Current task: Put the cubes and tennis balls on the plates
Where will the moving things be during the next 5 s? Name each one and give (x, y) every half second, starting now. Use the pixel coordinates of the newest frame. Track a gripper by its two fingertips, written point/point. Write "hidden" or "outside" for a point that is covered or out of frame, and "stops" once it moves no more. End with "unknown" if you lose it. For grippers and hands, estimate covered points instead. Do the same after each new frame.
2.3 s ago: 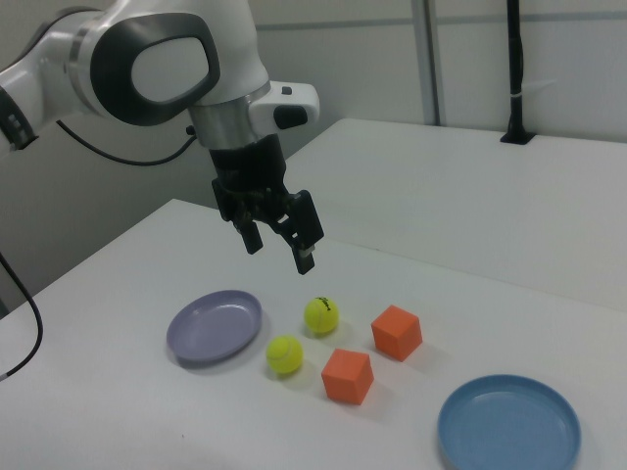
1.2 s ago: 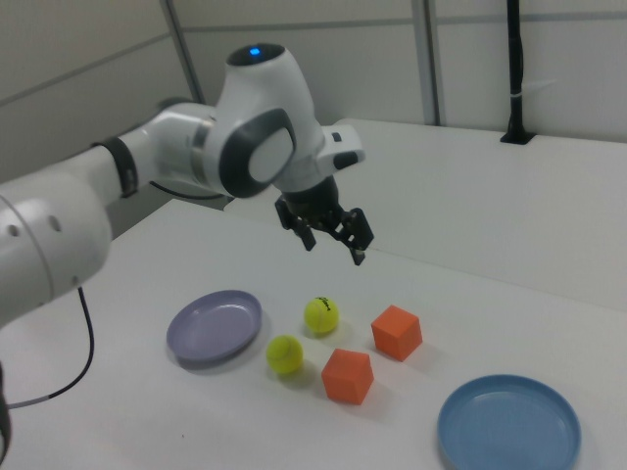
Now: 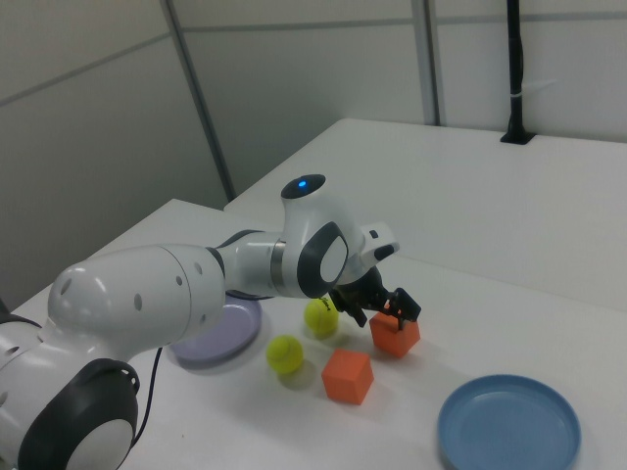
orange cube: (395, 332) (395, 331) (395, 330) (396, 331) (396, 331) (398, 332) (403, 333) (408, 332) (413, 329) (415, 316) (430, 318)
gripper: (407, 331)/(366, 325) (414, 325)/(374, 321) (423, 319)/(382, 316) (417, 302)/(376, 300) (408, 327)/(367, 326) (408, 330)/(376, 329) (402, 329)/(381, 329) (415, 314)/(375, 313) (424, 325)/(385, 324) (428, 344)/(394, 343) (430, 316)/(404, 316)

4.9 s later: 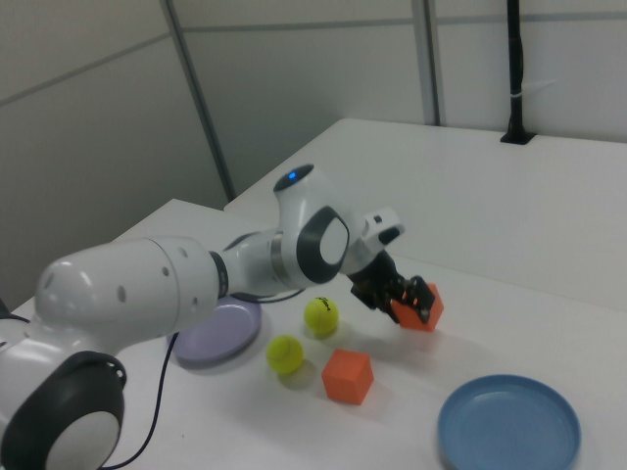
orange cube: (417, 305) (476, 366) (522, 414) (524, 420) stops
orange cube: (348, 376) (348, 376) (348, 376) (348, 376) (348, 376) (384, 385) (431, 397) (477, 408) (484, 436) (485, 442) (485, 442)
gripper: (428, 324)/(401, 324) (501, 379)/(473, 375) (513, 373)/(466, 363) (393, 345)/(352, 344) (354, 367)/(313, 371) (366, 384)/(332, 387) (420, 380)/(391, 381) (495, 415)/(454, 407) (420, 336)/(377, 333) (338, 292)/(300, 295) (344, 306)/(309, 314)

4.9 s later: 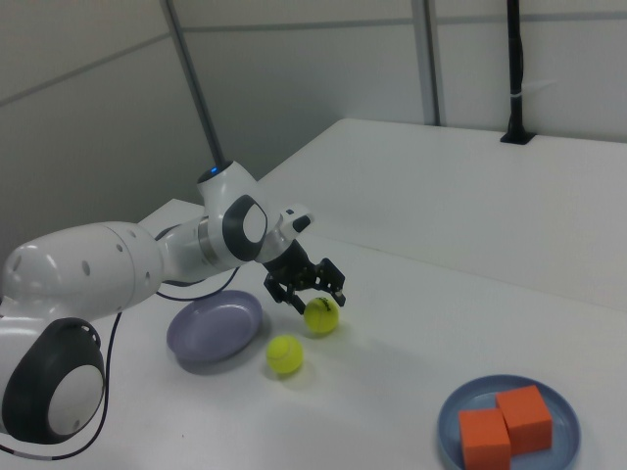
yellow tennis ball with black logo: (321, 315) (284, 303) (247, 290) (235, 302) (223, 314) (221, 317) (222, 317) (218, 316) (213, 314) (208, 312) (202, 312)
yellow tennis ball: (284, 354) (284, 354) (284, 354) (284, 354) (284, 354) (285, 354) (287, 353) (264, 350) (235, 347) (205, 344) (199, 344)
gripper: (342, 303)/(306, 310) (334, 306)/(309, 312) (260, 284)/(235, 290) (243, 292)/(210, 297) (289, 314)/(254, 321) (292, 339)/(257, 345) (301, 358)/(271, 365) (257, 316)/(233, 322) (230, 310)/(195, 318) (229, 272)/(195, 278) (299, 251)/(264, 247)

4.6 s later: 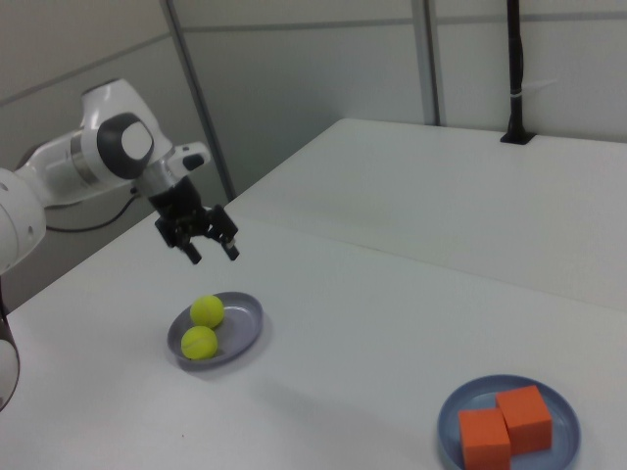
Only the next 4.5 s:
yellow tennis ball with black logo: (207, 311) (201, 313) (195, 314) stops
gripper: (236, 257)/(201, 261) (313, 253)/(277, 248) (335, 261)/(295, 254) (335, 262)/(295, 254) (336, 258)/(294, 252) (360, 260)/(317, 251) (365, 254)/(321, 242) (359, 248)/(316, 236) (355, 247)/(312, 233) (358, 255)/(315, 239)

